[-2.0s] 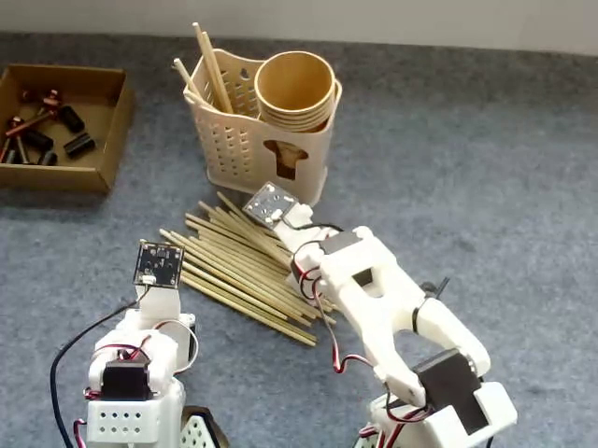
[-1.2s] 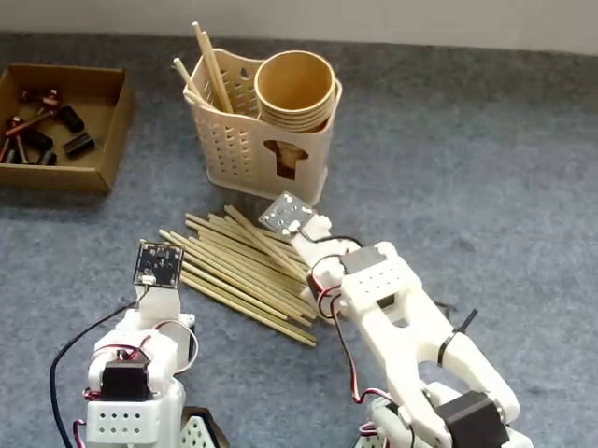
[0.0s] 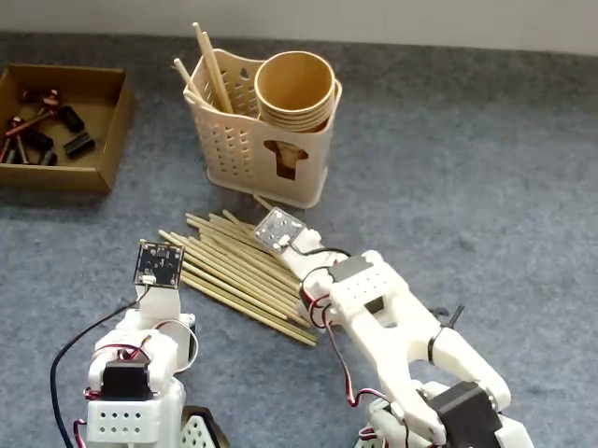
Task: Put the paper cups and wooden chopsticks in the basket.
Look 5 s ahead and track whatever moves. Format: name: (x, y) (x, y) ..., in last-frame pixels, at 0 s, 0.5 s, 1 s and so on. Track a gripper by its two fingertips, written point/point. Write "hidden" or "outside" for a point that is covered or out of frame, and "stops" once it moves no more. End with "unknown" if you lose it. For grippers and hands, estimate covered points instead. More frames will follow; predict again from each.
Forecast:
wooden chopstick: (283, 259) (278, 243) (283, 230) (286, 218) (291, 197) (299, 186) (306, 179) (313, 162) (323, 149) (303, 103) (282, 58)
wooden chopstick: (284, 263) (278, 249) (283, 238) (286, 228) (291, 210) (299, 202) (306, 196) (313, 181) (324, 172) (304, 124) (284, 77)
right gripper: (310, 291)/(320, 282) (307, 282)/(317, 274) (315, 277)/(324, 270) (319, 270)/(329, 263) (318, 255)/(329, 248) (322, 244)/(335, 236) (324, 233)/(340, 225) (325, 208)/(343, 202) (326, 189)/(347, 184) (302, 140)/(321, 134) (278, 91)/(294, 84)

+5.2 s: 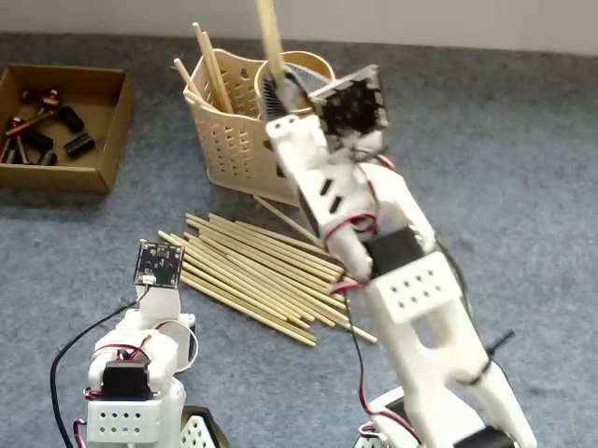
wooden chopstick: (274, 39) (222, 39) (199, 41) (202, 54) (217, 83) (223, 96) stops
wooden chopstick: (276, 58) (226, 55) (203, 55) (204, 68) (214, 100) (219, 113) stops
right gripper: (268, 72)/(284, 64) (217, 63)/(233, 56) (195, 61)/(211, 55) (191, 64)/(208, 55) (184, 66)/(208, 53) (207, 80)/(230, 68) (250, 101)/(267, 94) (288, 124)/(301, 120) (307, 158)/(319, 154) (322, 199)/(333, 195) (334, 223)/(345, 219)

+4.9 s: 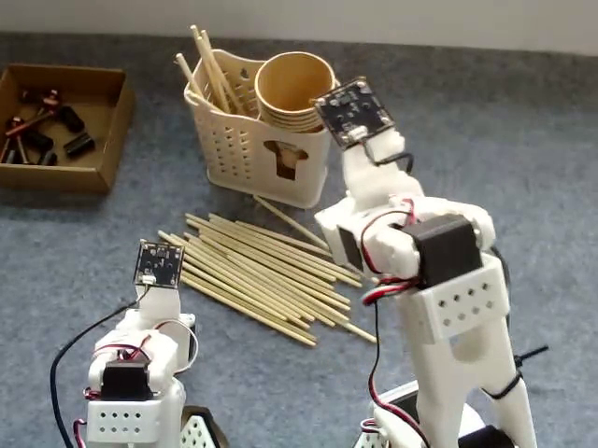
right gripper: (332, 220)/(343, 216) (341, 236)/(353, 232) (334, 251)/(346, 246) (332, 262)/(344, 258) (332, 273)/(344, 268) (332, 285)/(348, 277) (331, 291)/(349, 282) (335, 307)/(352, 298) (326, 307)/(340, 297) (310, 304)/(326, 292) (307, 302)/(317, 294)

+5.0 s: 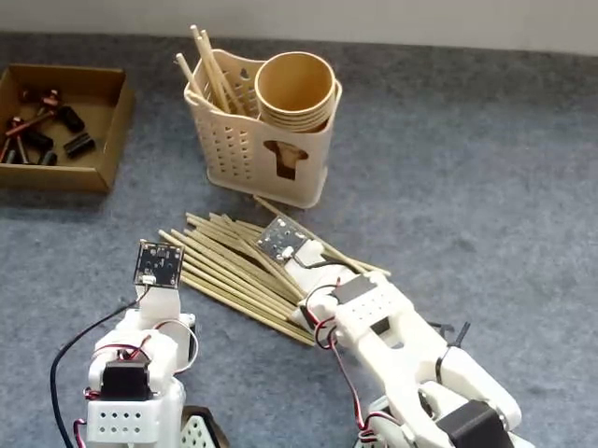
wooden chopstick: (282, 273) (307, 301) (311, 314) (309, 314) (307, 312) (306, 300) (320, 286) (321, 275) (311, 252) (304, 212) (298, 175)
right gripper: (307, 302)/(317, 294) (318, 318)/(328, 310) (303, 299)/(316, 288) (293, 306)/(308, 294) (296, 309)/(306, 301) (303, 301)/(311, 295) (316, 287)/(323, 282) (317, 277)/(324, 272) (306, 255)/(315, 250) (298, 212)/(308, 207) (291, 174)/(303, 168)

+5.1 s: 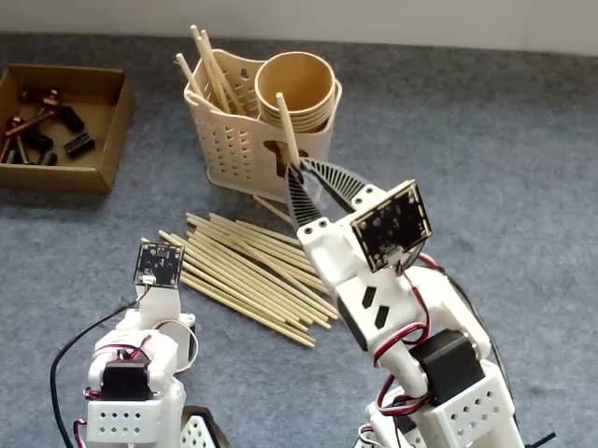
wooden chopstick: (297, 168) (296, 153) (278, 136) (260, 101) (236, 31) (230, 46) (228, 81) (226, 100) (225, 113) (224, 121) (224, 121)
right gripper: (290, 166)/(302, 161) (290, 150)/(303, 146) (272, 135)/(284, 130) (252, 101)/(265, 95) (227, 28)/(240, 24) (212, 27)/(228, 18) (200, 43)/(220, 29) (213, 82)/(234, 68) (232, 126)/(253, 113) (251, 170)/(272, 158) (269, 215)/(289, 203)

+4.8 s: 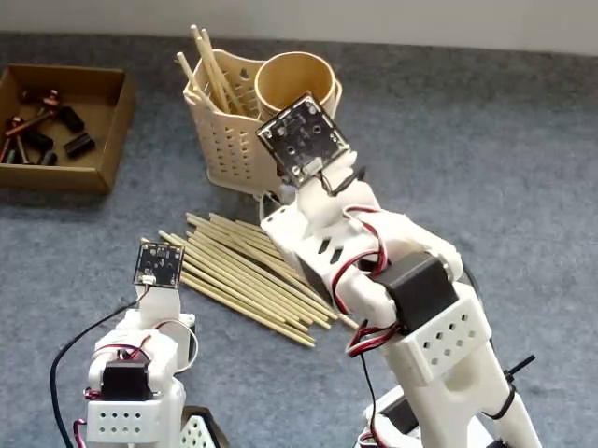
wooden chopstick: (300, 287) (300, 287) (300, 287) (300, 287) (300, 287) (300, 287) (293, 292) (288, 295) (280, 275) (279, 280) (282, 295)
right gripper: (262, 196)/(282, 185) (281, 243)/(300, 231) (290, 271)/(309, 259) (295, 292)/(314, 279) (294, 298)/(313, 285) (292, 301)/(310, 288) (295, 302)/(306, 293) (299, 313)/(307, 305) (300, 302)/(309, 295) (296, 294)/(308, 285) (282, 291)/(297, 279)

